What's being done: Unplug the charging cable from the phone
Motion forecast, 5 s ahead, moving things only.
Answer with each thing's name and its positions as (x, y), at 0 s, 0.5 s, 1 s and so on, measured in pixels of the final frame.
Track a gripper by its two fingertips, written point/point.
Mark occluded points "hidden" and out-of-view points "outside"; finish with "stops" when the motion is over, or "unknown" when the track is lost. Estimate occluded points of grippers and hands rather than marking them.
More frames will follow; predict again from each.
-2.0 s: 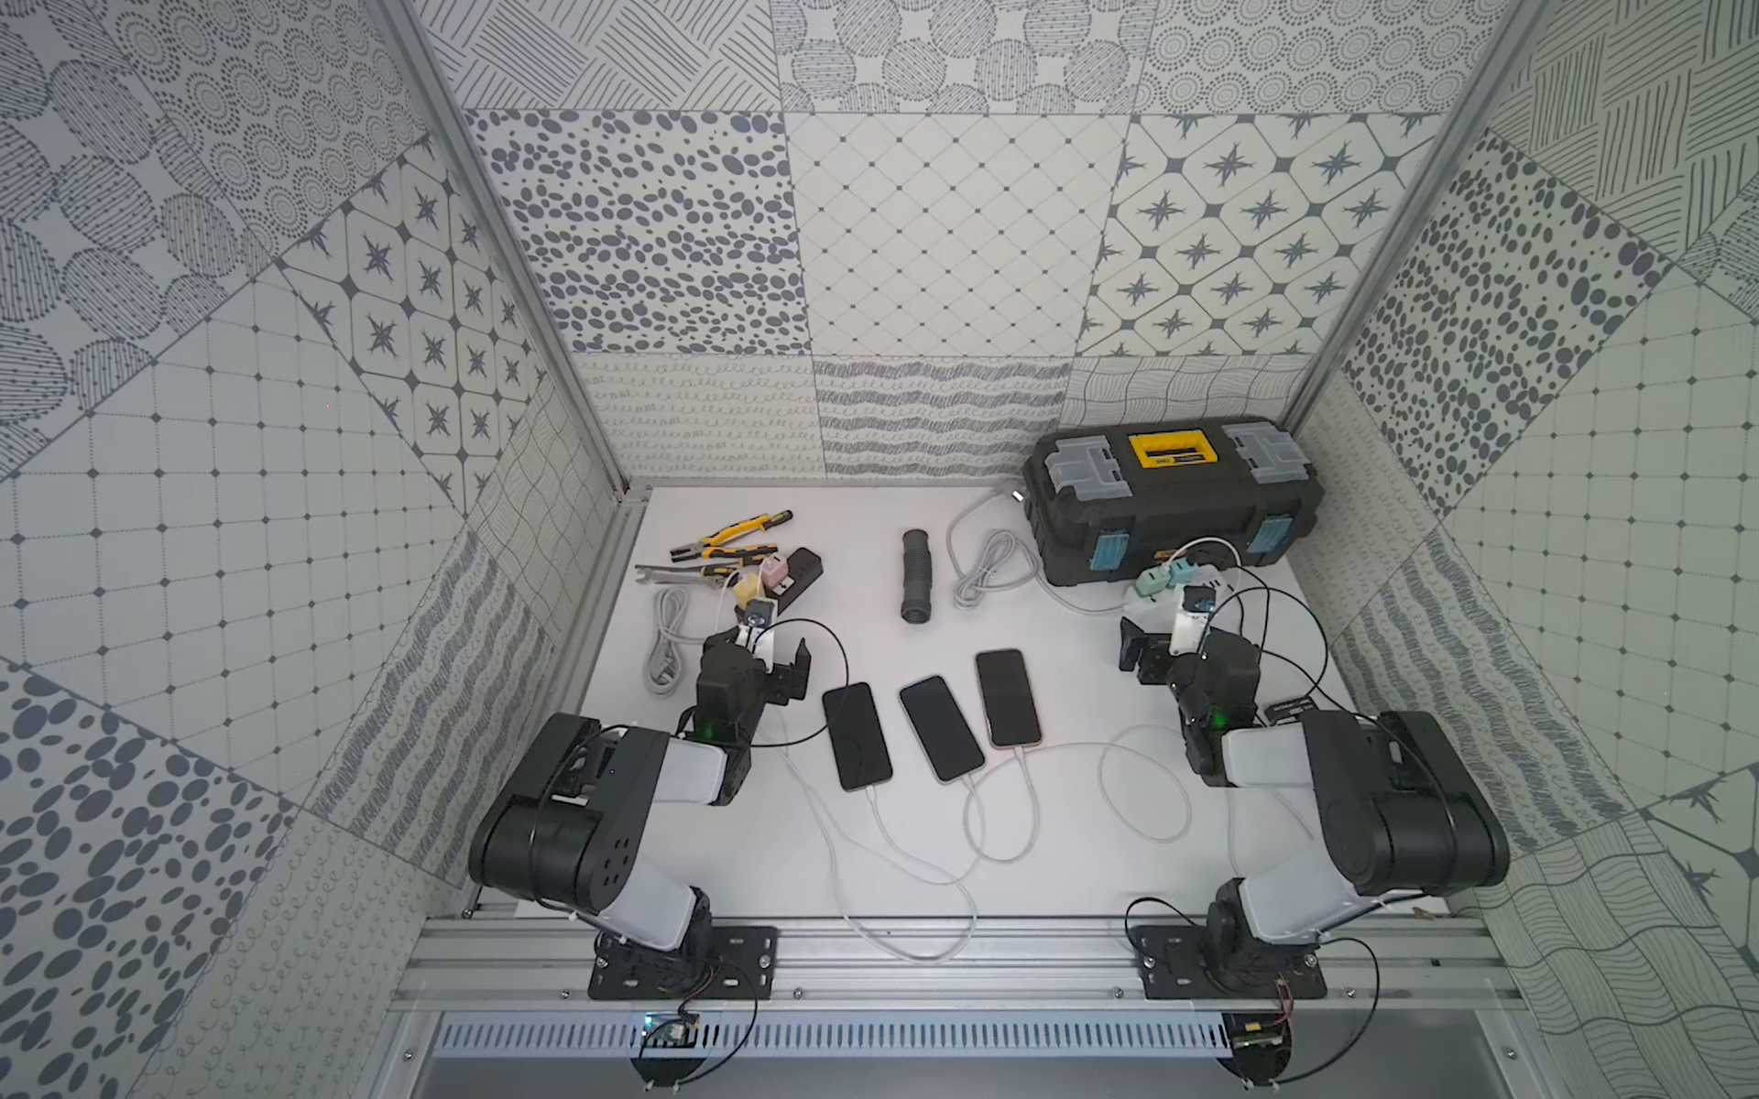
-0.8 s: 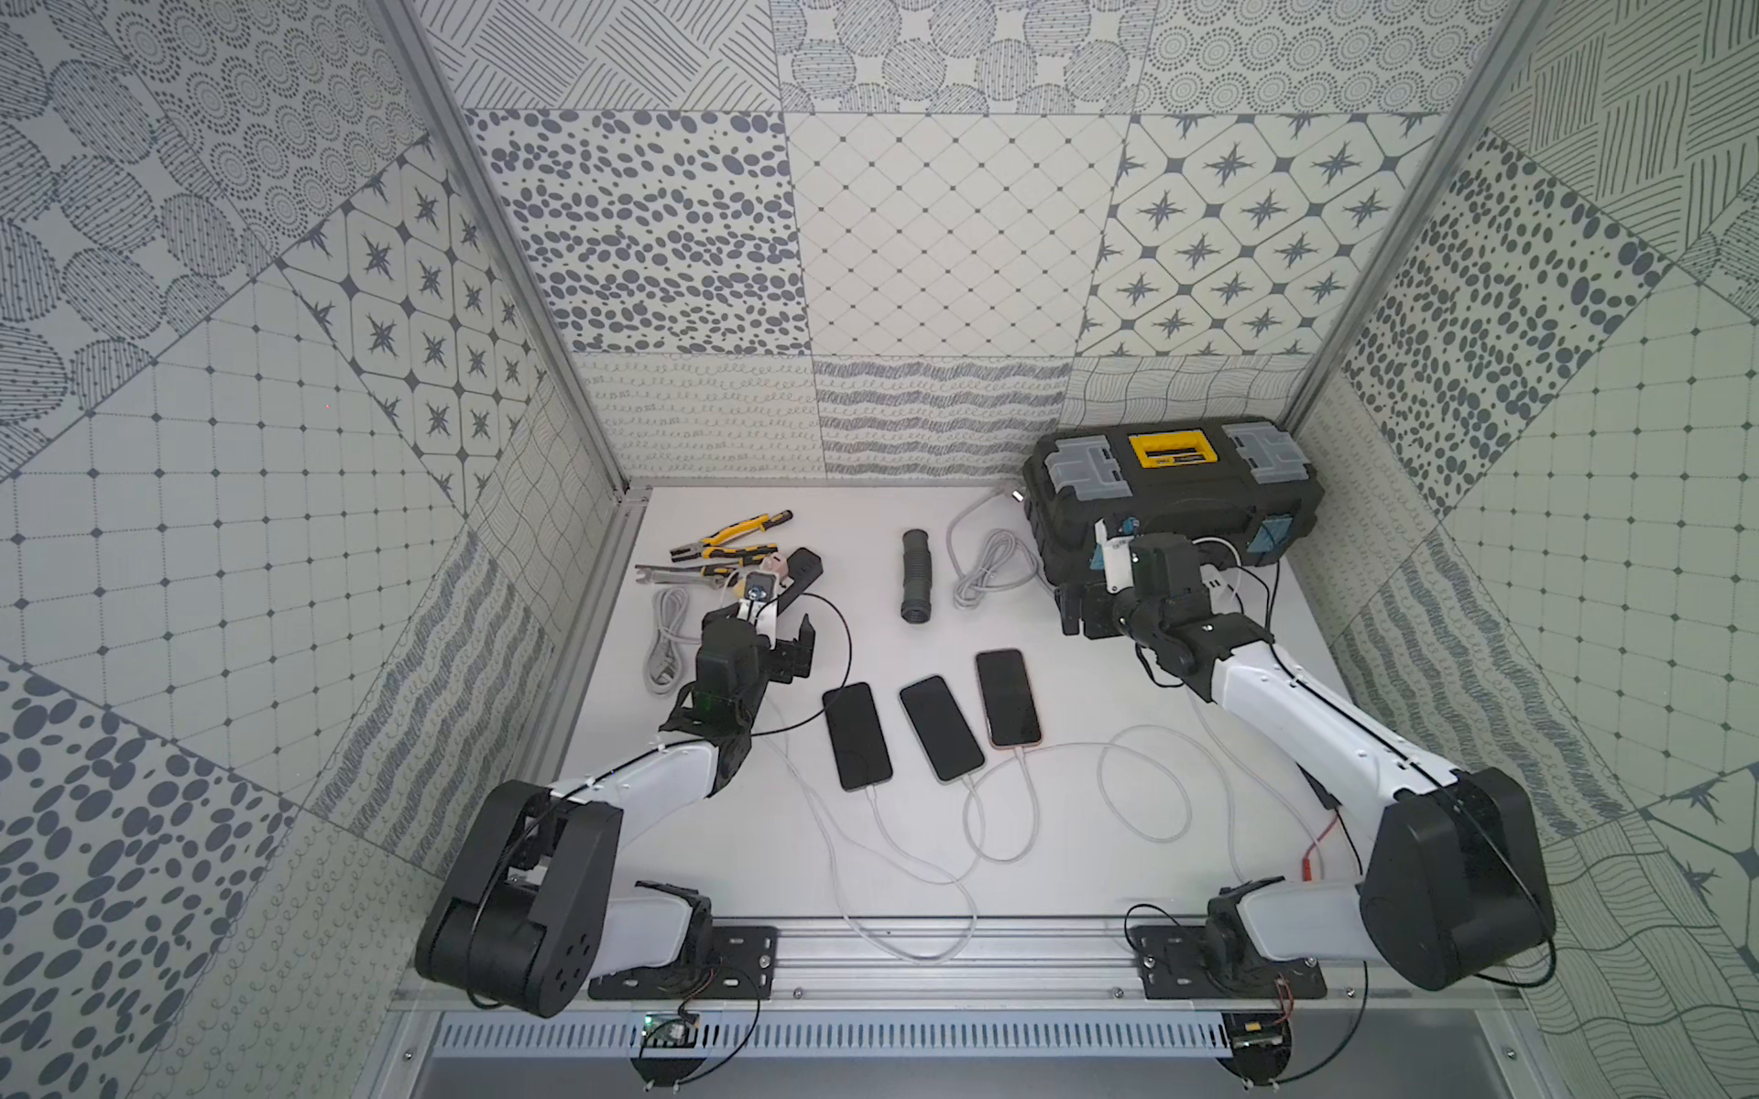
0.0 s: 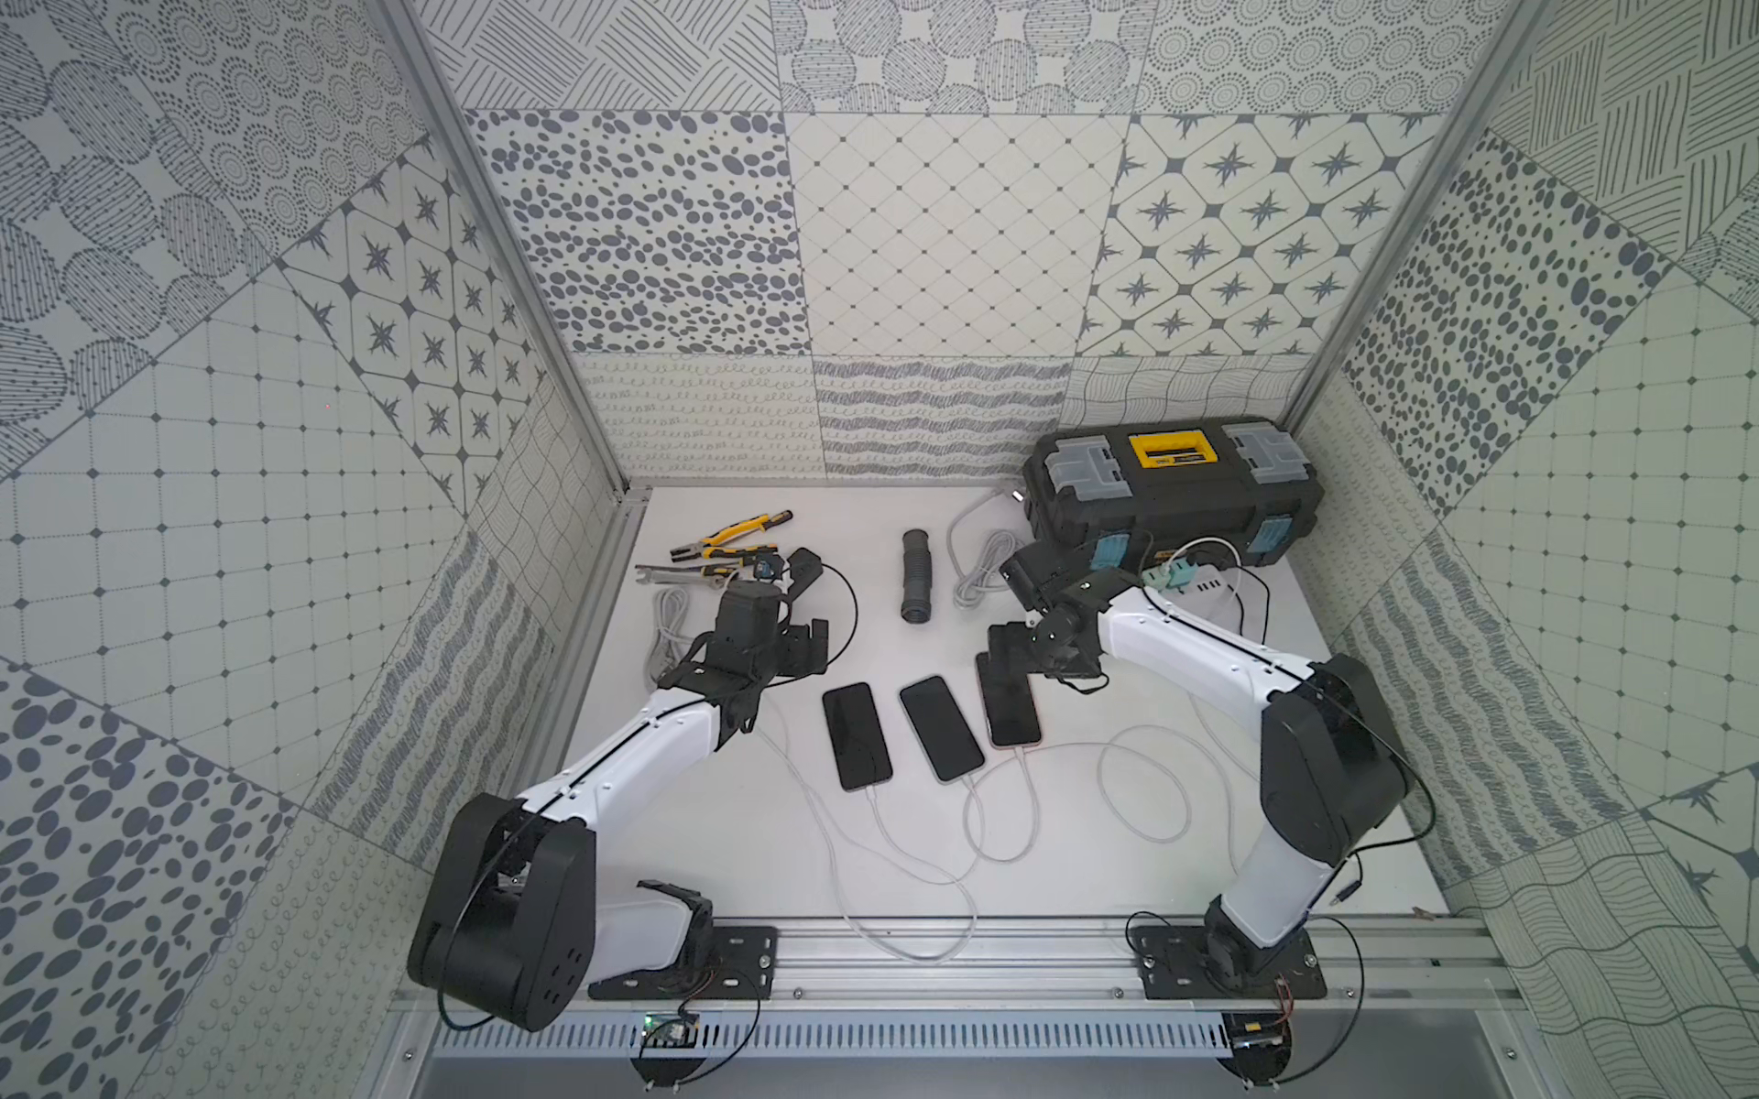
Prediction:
phone in pink case: (1009, 698) (1009, 698) (1009, 698) (1010, 696) (1011, 674) (997, 661) (973, 660) (963, 656) stops
robot's left gripper: (768, 630)/(831, 627) (771, 644)/(833, 639) (771, 648)/(833, 643) (772, 647)/(834, 641) (776, 632)/(838, 626) (808, 610)/(864, 609) (873, 607)/(907, 612) (905, 612)/(918, 621) (933, 614)/(934, 619) (949, 622)/(948, 625) (952, 624)/(951, 625)
robot's right gripper: (998, 665)/(1064, 665) (980, 691)/(1044, 687) (978, 698)/(1038, 693) (983, 696)/(1035, 690) (987, 675)/(1040, 669) (972, 656)/(1021, 647) (951, 661)/(981, 650) (954, 657)/(963, 644) stops

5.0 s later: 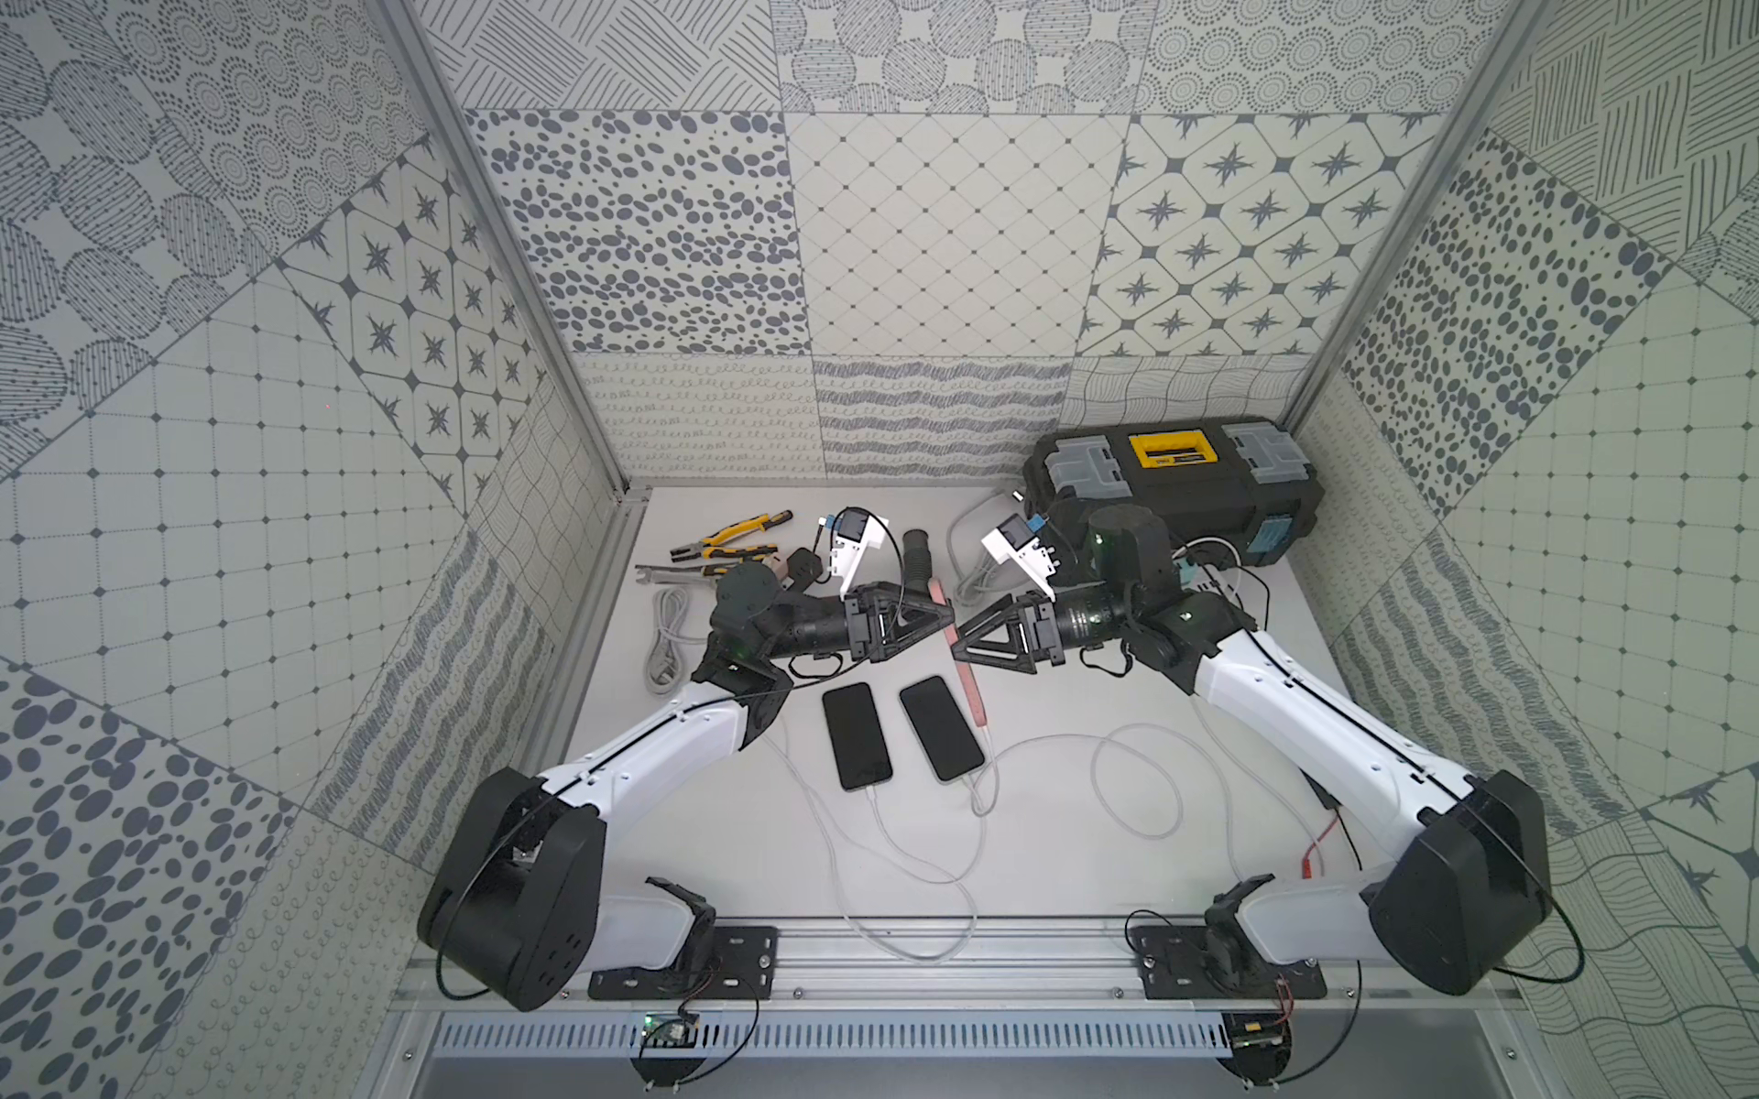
phone in pink case: (959, 654) (962, 654) (957, 642) (951, 630) (948, 622) (947, 618) (943, 613) (939, 608) stops
robot's left gripper: (952, 624)/(950, 625) (956, 625)/(952, 626) (957, 611)/(953, 616) (948, 598)/(947, 603) (945, 592)/(943, 597) (942, 588)/(940, 593) (938, 588)/(936, 592) (932, 580)/(929, 583) (924, 560)/(923, 565) stops
robot's right gripper: (952, 653)/(952, 641) (965, 675)/(962, 651) (980, 712)/(976, 683) (977, 746)/(974, 719) (971, 732)/(970, 718) (965, 737)/(965, 732) (971, 737)/(971, 736) (974, 732)/(974, 731) (986, 736)/(986, 735) (1023, 732)/(1031, 729) (1009, 703)/(1046, 688)

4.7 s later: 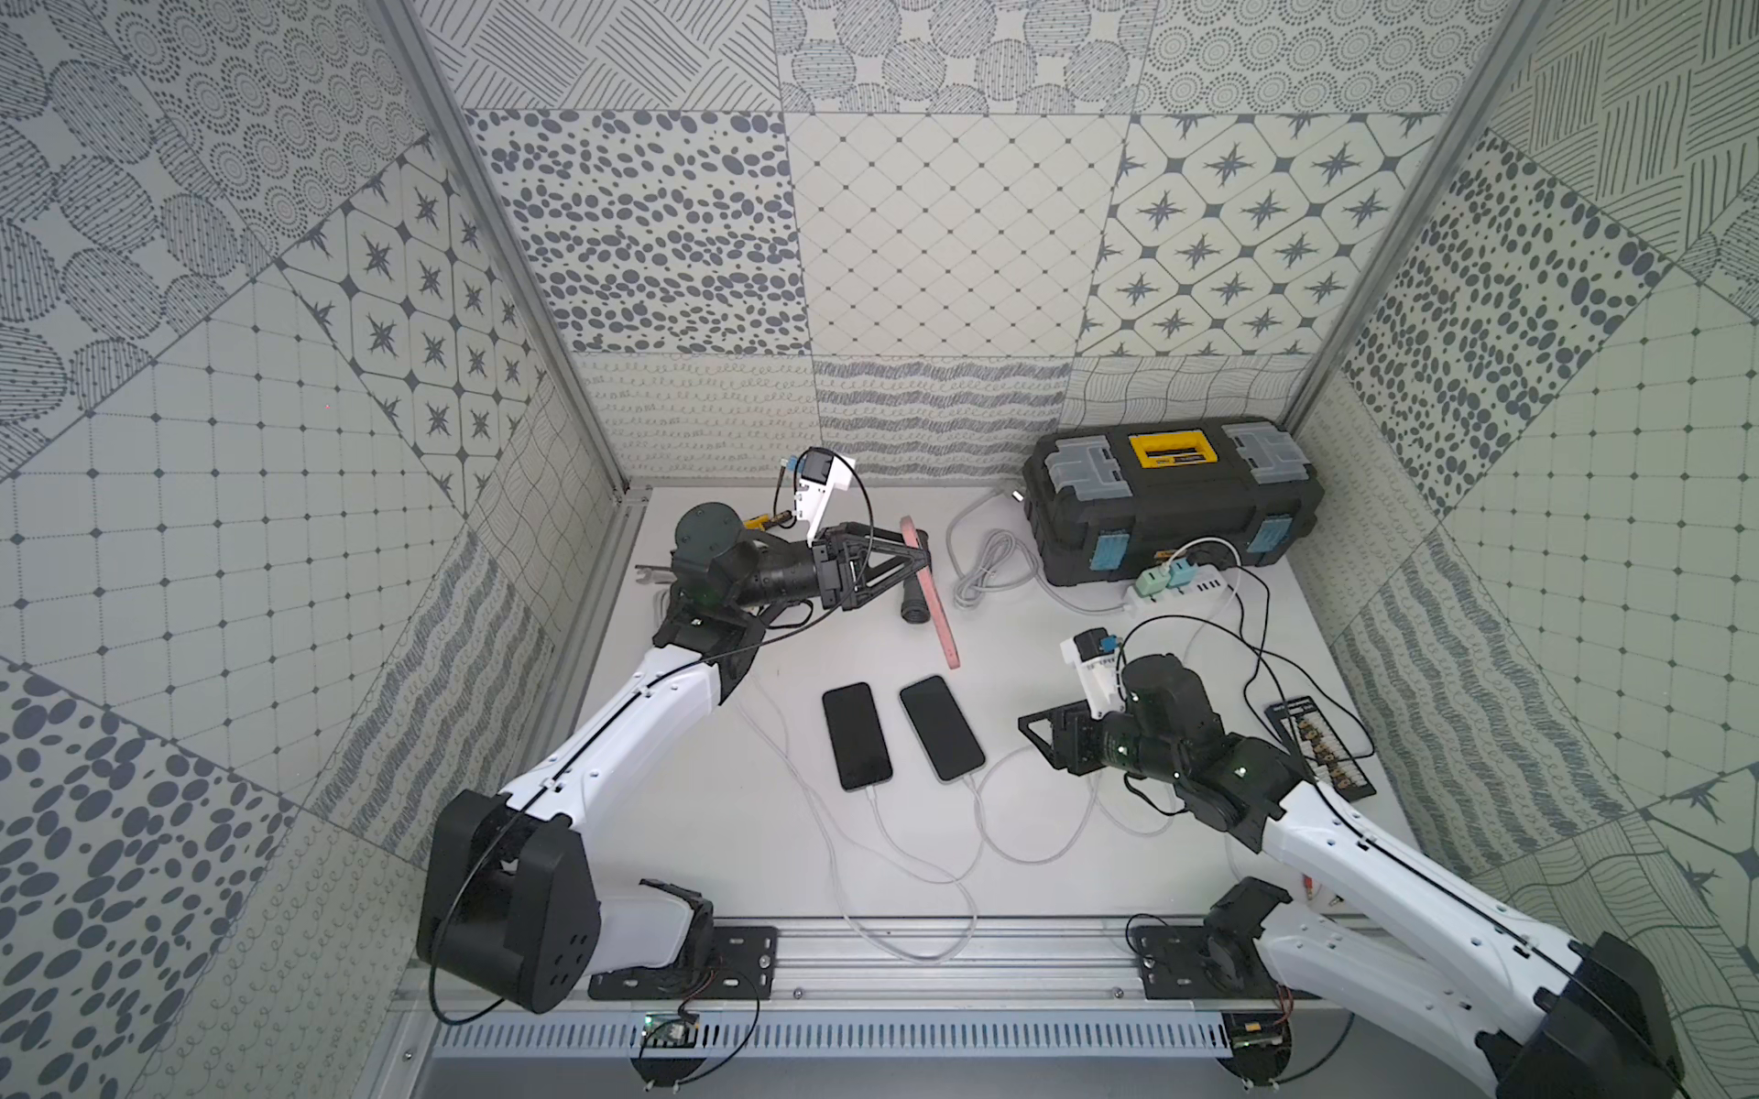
phone in pink case: (932, 593) (932, 601) (937, 608) (942, 616) (948, 624) (950, 623) (953, 622) (959, 622) (990, 645) (1007, 667) (1011, 682)
robot's left gripper: (924, 563)/(923, 567) (925, 572)/(922, 576) (933, 580)/(928, 583) (944, 591)/(937, 595) (947, 593)/(941, 598) (947, 593)/(941, 598) (947, 589)/(940, 596) (914, 572)/(929, 582) (892, 591)/(923, 595) stops
robot's right gripper: (1021, 723)/(1049, 716) (999, 694)/(1034, 669) (974, 665)/(993, 637) (949, 657)/(964, 630) (934, 662)/(946, 634) (933, 657)/(943, 635) (932, 659)/(942, 637) (939, 648)/(967, 630) (965, 664)/(1010, 655) (987, 688)/(1036, 678) (989, 702)/(1038, 689)

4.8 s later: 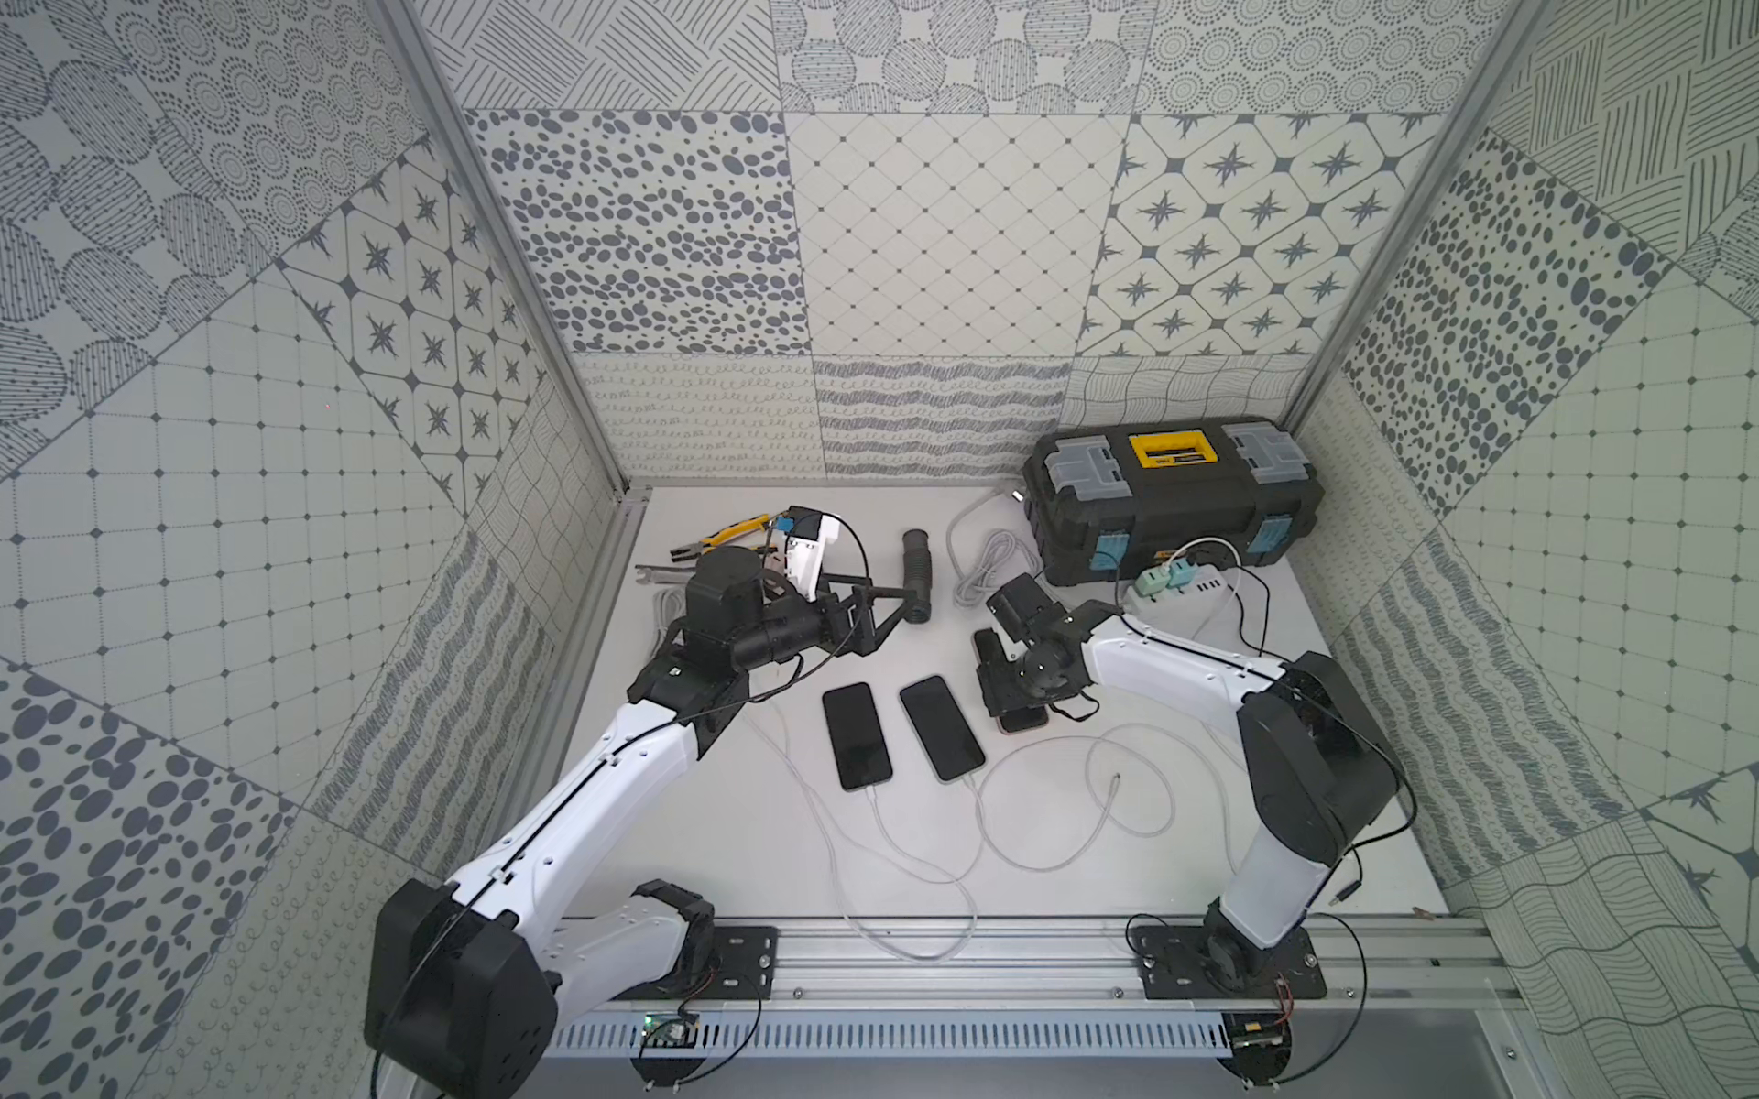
phone in light blue case: (943, 728) (943, 728) (943, 728) (943, 728) (943, 728) (943, 728) (943, 728) (943, 728) (944, 710) (945, 680) (937, 662)
robot's left gripper: (882, 595)/(917, 599) (878, 599)/(914, 602) (875, 604)/(912, 606) (866, 601)/(905, 603) (851, 596)/(894, 596) (838, 595)/(882, 590) (836, 597)/(879, 591) (836, 598)/(879, 590) (836, 597)/(879, 591) (852, 602)/(890, 599) (874, 612)/(902, 611)
robot's right gripper: (988, 700)/(1037, 688) (994, 707)/(1042, 693) (994, 708)/(1044, 694) (978, 694)/(1036, 678) (934, 710)/(996, 685) (920, 737)/(978, 707) (915, 744)/(970, 716) (915, 739)/(962, 716) (926, 714)/(975, 695) (922, 683)/(968, 669) (925, 657)/(954, 651)

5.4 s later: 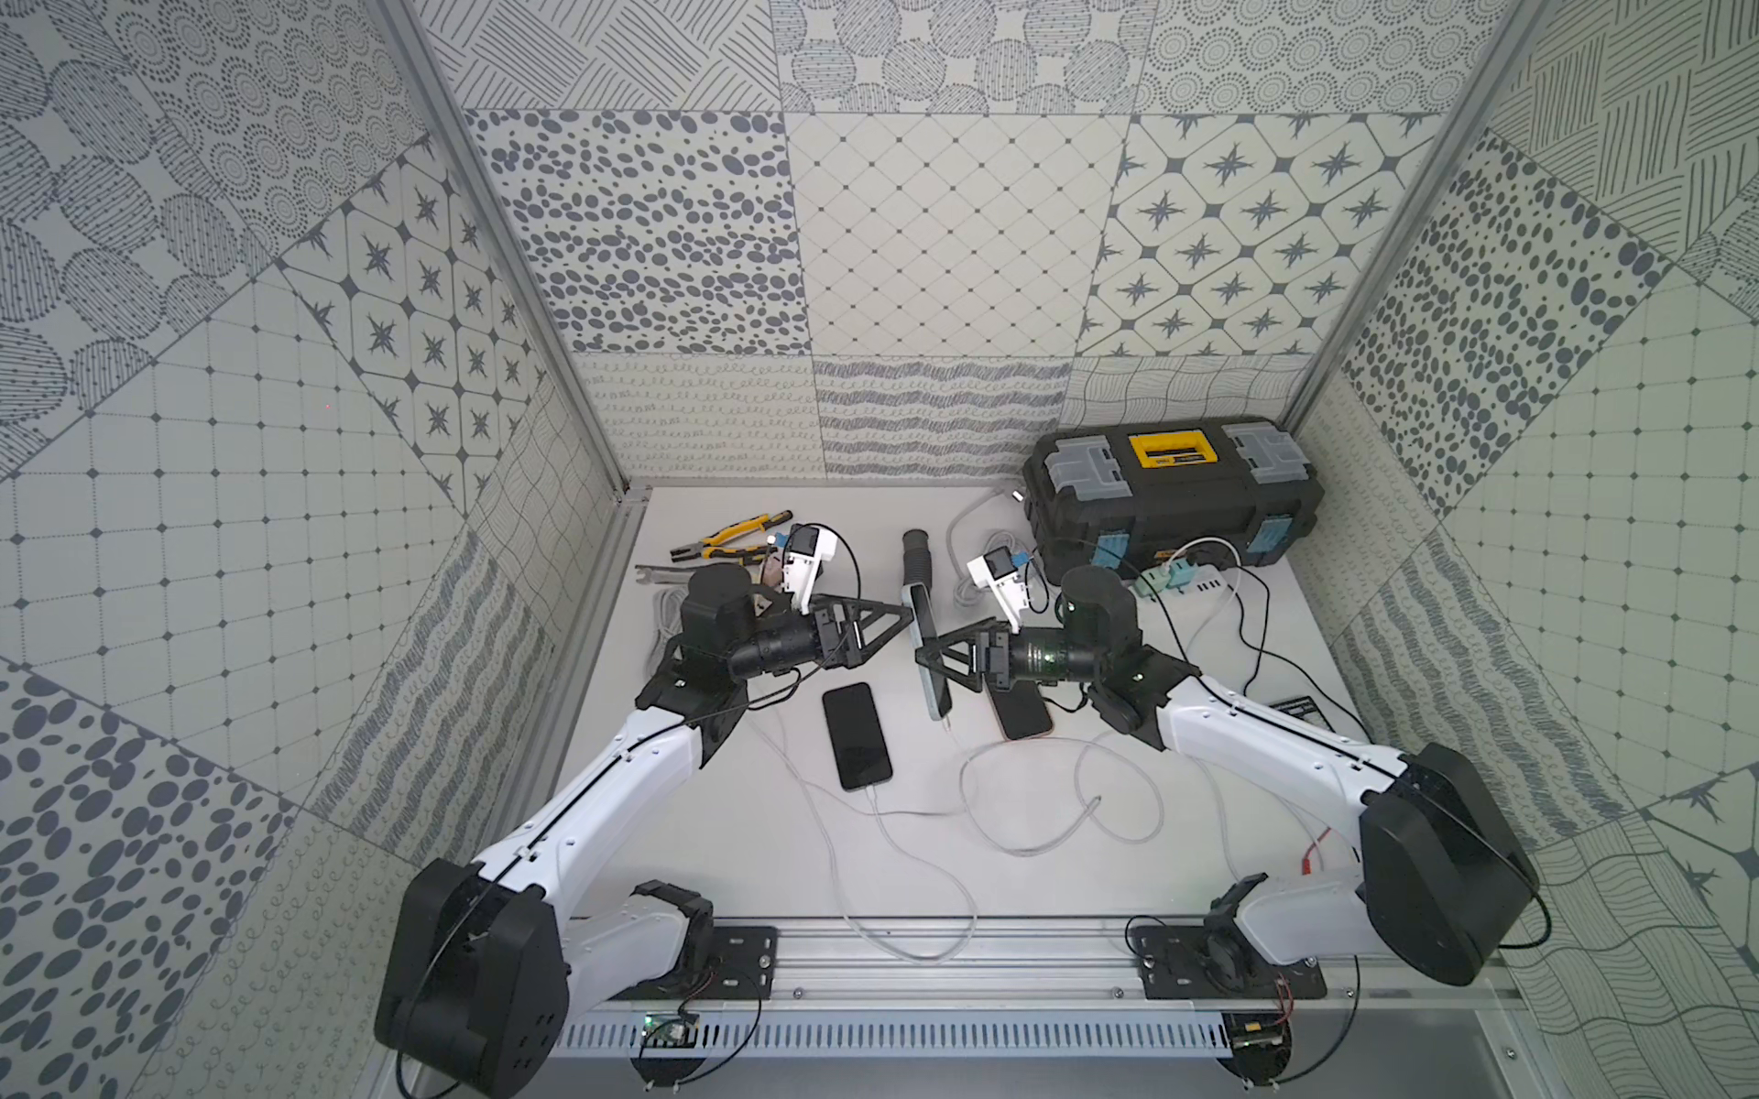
robot's left gripper: (891, 621)/(911, 618) (908, 626)/(914, 623) (920, 625)/(917, 621) (923, 625)/(919, 622) (924, 622)/(919, 621) (928, 619)/(922, 620) (928, 618)/(922, 620) (927, 623)/(921, 626) (926, 610)/(923, 611) stops
robot's right gripper: (917, 655)/(933, 645) (917, 660)/(919, 648) (917, 662)/(917, 649) (917, 662)/(917, 649) (923, 668)/(921, 649) (936, 690)/(931, 668) (942, 727)/(934, 699) (942, 741)/(936, 713) (952, 778)/(947, 752) (953, 770)/(952, 768) (955, 785)/(955, 783)

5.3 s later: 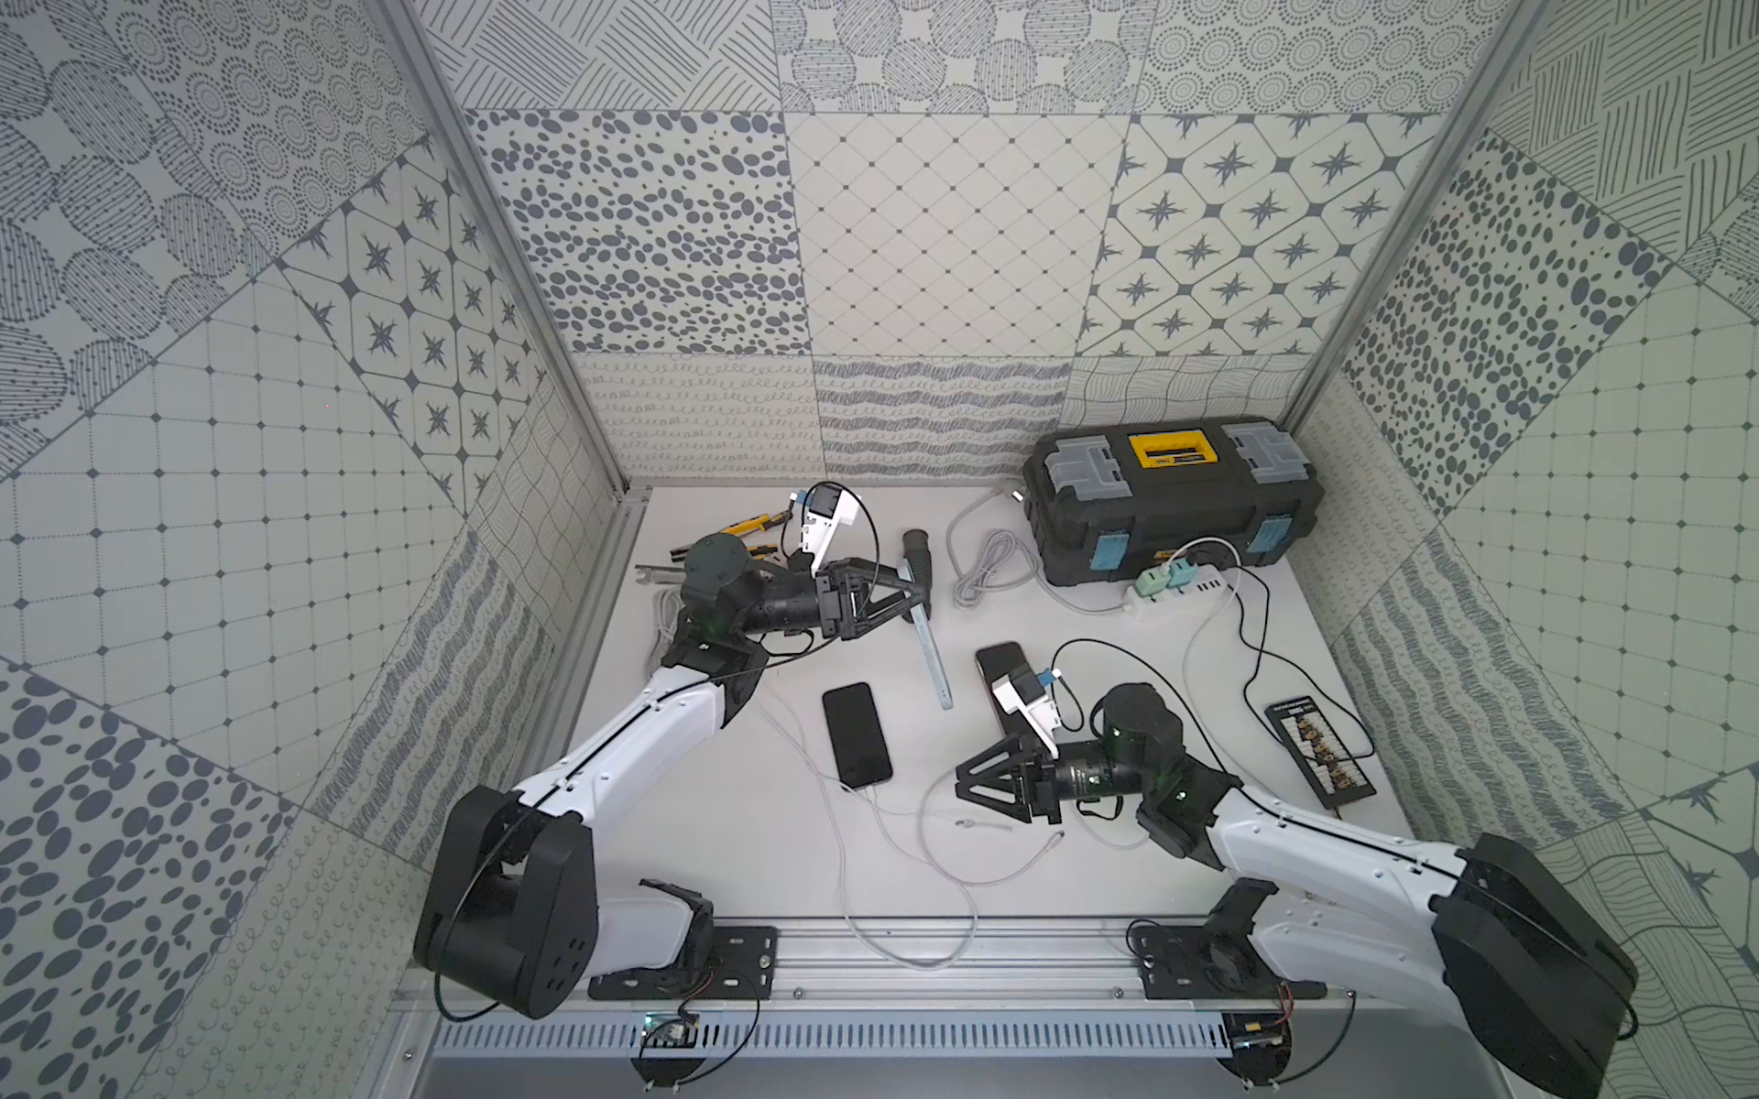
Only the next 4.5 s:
phone in light blue case: (926, 637) (925, 637) (924, 637) (923, 638) (923, 640) (923, 643) (923, 643) (923, 647) (919, 664) (922, 683)
white charging cable of blue phone: (877, 791) (888, 804) (899, 812) stops
robot's left gripper: (924, 601)/(922, 602) (924, 601)/(922, 602) (924, 602)/(921, 604) (924, 603)/(920, 606) (924, 605)/(920, 609) (924, 607)/(919, 610) (917, 600)/(916, 605) (874, 589)/(903, 590) (844, 596)/(886, 591) (835, 598)/(880, 592)
robot's right gripper: (957, 791)/(957, 777) (955, 779)/(959, 746) (952, 740)/(952, 699) (938, 718)/(938, 683) (922, 698)/(923, 665) (921, 694)/(921, 669) (920, 692)/(922, 668) (912, 689)/(938, 672) (901, 700)/(952, 684) (906, 718)/(958, 700)

